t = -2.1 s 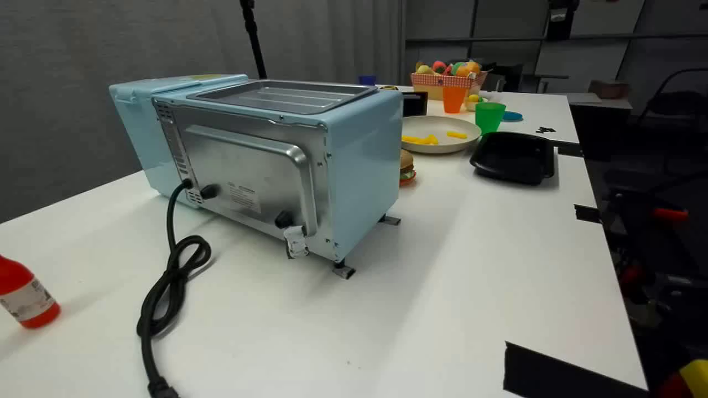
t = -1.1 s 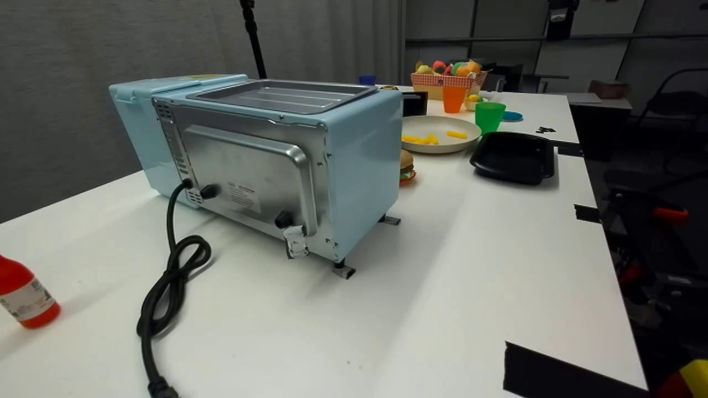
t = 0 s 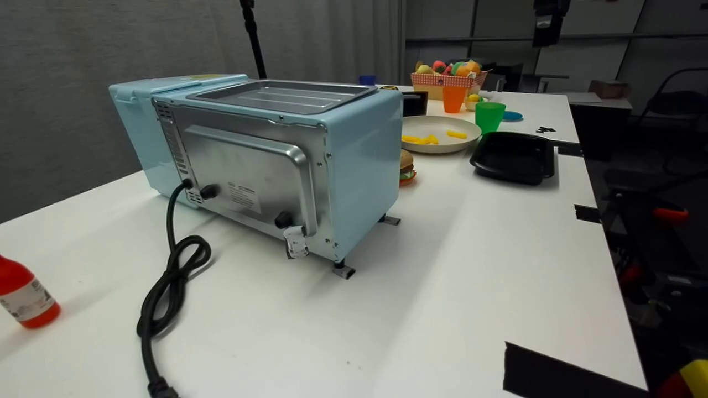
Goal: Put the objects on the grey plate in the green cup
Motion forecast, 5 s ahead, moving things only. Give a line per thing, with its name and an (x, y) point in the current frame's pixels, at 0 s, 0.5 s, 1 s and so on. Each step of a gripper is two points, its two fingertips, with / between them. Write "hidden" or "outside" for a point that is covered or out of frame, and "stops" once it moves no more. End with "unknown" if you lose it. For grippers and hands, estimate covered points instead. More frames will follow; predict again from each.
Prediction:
gripper: (550, 43)/(542, 46) (513, 56)/(497, 62) (477, 72)/(455, 79) (463, 79)/(439, 87) (463, 82)/(439, 90) (459, 96)/(433, 104) (452, 111)/(425, 119) (443, 118)/(415, 126) (434, 126)/(406, 133) (434, 134)/(406, 142) (436, 137)/(408, 145)

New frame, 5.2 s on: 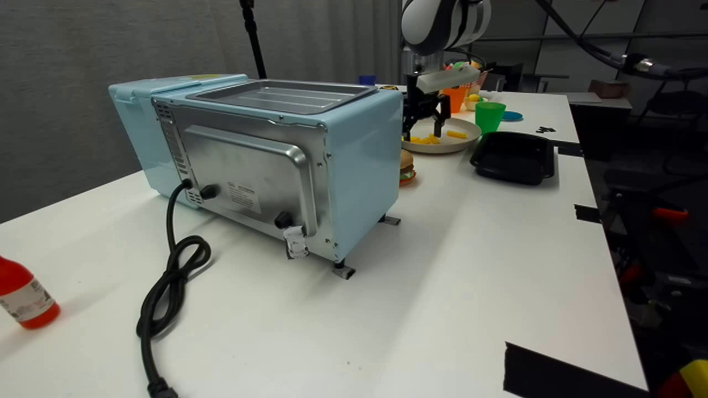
yellow toy fry: (413, 139) (413, 138) (413, 137) (412, 136) (417, 122) (425, 101) (443, 88) (462, 89) (474, 93) (478, 93) (482, 101)
yellow toy fry: (430, 140) (429, 139) (427, 138) (425, 137) (430, 123) (439, 103) (457, 91) (477, 90) (489, 93) (492, 94) (493, 104)
gripper: (437, 137)/(409, 145) (441, 138)/(413, 147) (434, 140)/(415, 146) (430, 141)/(416, 145) (428, 128)/(415, 132) (438, 103)/(425, 107) (462, 91)/(449, 94) (484, 91)/(471, 95) (494, 95)/(481, 99) (497, 95)/(484, 100) (500, 97)/(487, 101)

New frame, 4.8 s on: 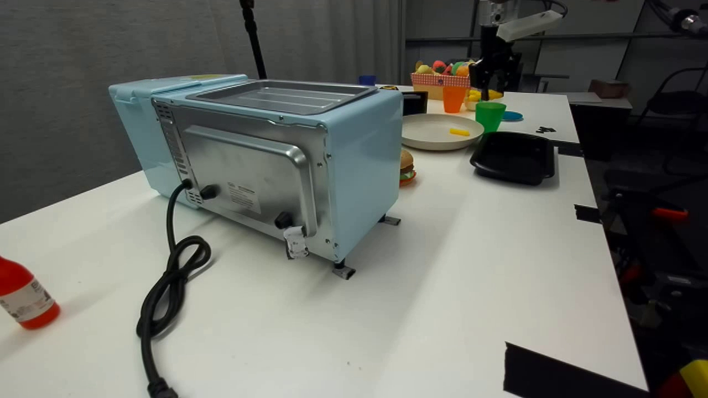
yellow toy fry: (493, 95) (493, 111) hidden hidden hidden hidden hidden hidden hidden hidden hidden
gripper: (499, 96)/(486, 101) (505, 94)/(483, 102) (499, 91)/(473, 100) (478, 92)/(453, 101) (473, 107)/(451, 117) (477, 119)/(457, 131) (473, 128)/(452, 139) (468, 130)/(447, 140) (471, 135)/(450, 145) (470, 139)/(453, 148) (467, 141)/(454, 148)

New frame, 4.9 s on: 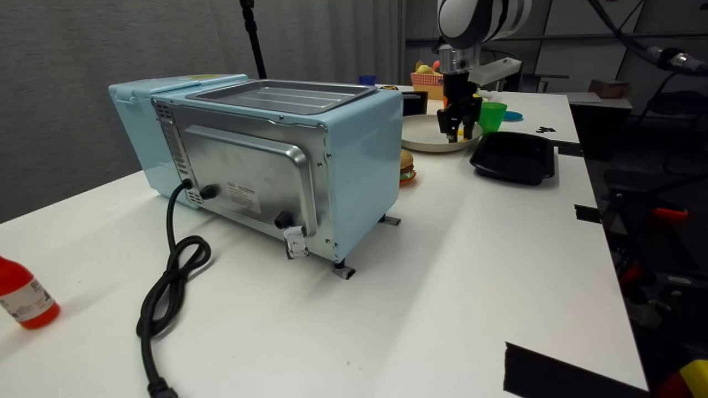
yellow toy fry: (460, 136) (458, 132) (456, 115) (465, 102) (474, 98) (482, 97) (486, 98) hidden hidden hidden hidden
gripper: (467, 141)/(455, 148) (465, 135)/(452, 141) (464, 115)/(450, 120) (472, 99)/(458, 104) (483, 95)/(469, 100) (491, 97)/(476, 101) (495, 97)/(480, 102) (502, 95)/(481, 102) (498, 93)/(474, 101) (475, 94)/(452, 102) (473, 104)/(455, 113)

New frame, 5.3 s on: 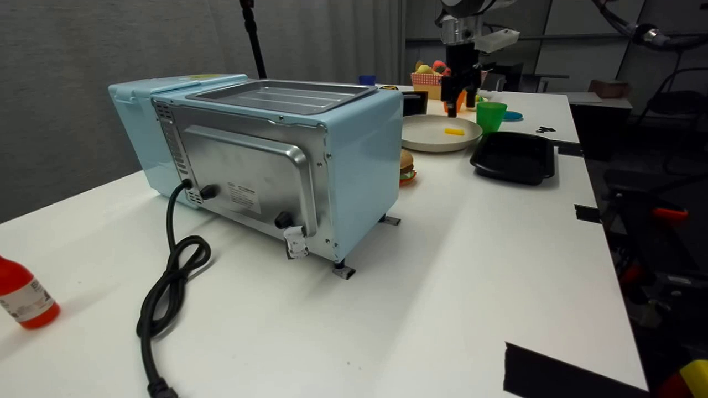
yellow toy fry: (454, 132) (454, 132) (454, 132) (453, 132) (451, 133) (447, 132) (445, 125) (449, 101) (463, 88) (483, 89) (491, 98)
gripper: (471, 107)/(454, 117) (463, 112)/(447, 122) (462, 119)/(446, 130) (459, 123)/(444, 134) (455, 132)/(445, 139) (451, 133)/(448, 135) (449, 129)/(447, 130) (449, 100)/(447, 101) (465, 86)/(462, 88) (488, 91)/(486, 92) (496, 96)/(493, 98)

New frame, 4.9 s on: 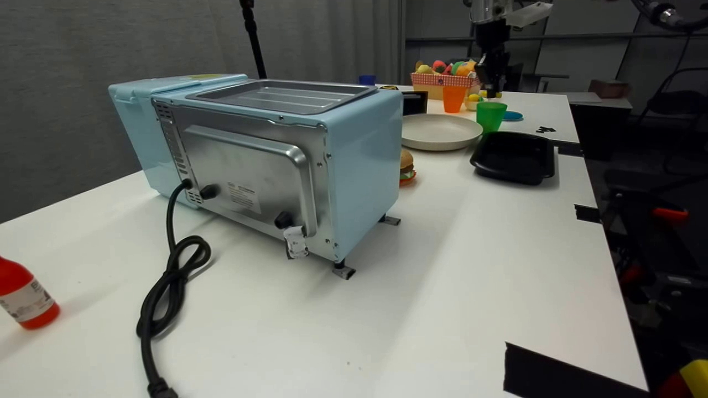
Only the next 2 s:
yellow toy fry: (491, 94) (492, 110) hidden hidden hidden
gripper: (495, 95)/(493, 97) (501, 94)/(492, 100) (504, 85)/(488, 95) (492, 60)/(477, 68) (488, 46)/(474, 52)

